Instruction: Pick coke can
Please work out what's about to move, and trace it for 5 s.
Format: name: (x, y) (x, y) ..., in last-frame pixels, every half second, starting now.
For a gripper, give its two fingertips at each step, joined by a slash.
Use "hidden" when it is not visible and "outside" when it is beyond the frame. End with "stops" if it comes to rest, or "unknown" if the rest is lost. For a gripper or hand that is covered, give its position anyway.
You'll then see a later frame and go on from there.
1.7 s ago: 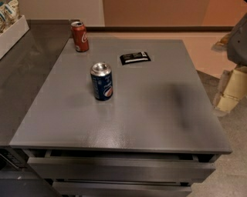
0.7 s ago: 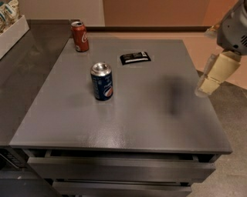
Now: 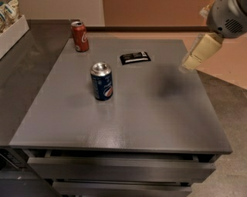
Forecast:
robot gripper: (183, 69)/(203, 13) (170, 61)/(192, 11) (157, 54)/(180, 9) (144, 47)/(170, 7) (134, 42)/(161, 5) (124, 39)/(152, 7) (117, 37)/(146, 9) (111, 37)/(139, 11) (104, 38)/(130, 13) (101, 41)/(126, 17) (97, 44)/(122, 22)

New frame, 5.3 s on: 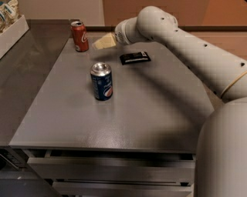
robot gripper: (95, 47)/(119, 25) (88, 46)/(113, 25) (83, 46)/(107, 24) (79, 46)/(103, 24) (78, 45)/(101, 25) (75, 45)/(97, 25) (71, 46)/(91, 25) (68, 48)/(88, 27) (69, 45)/(86, 29) (71, 40)/(84, 30) (72, 37)/(83, 29)

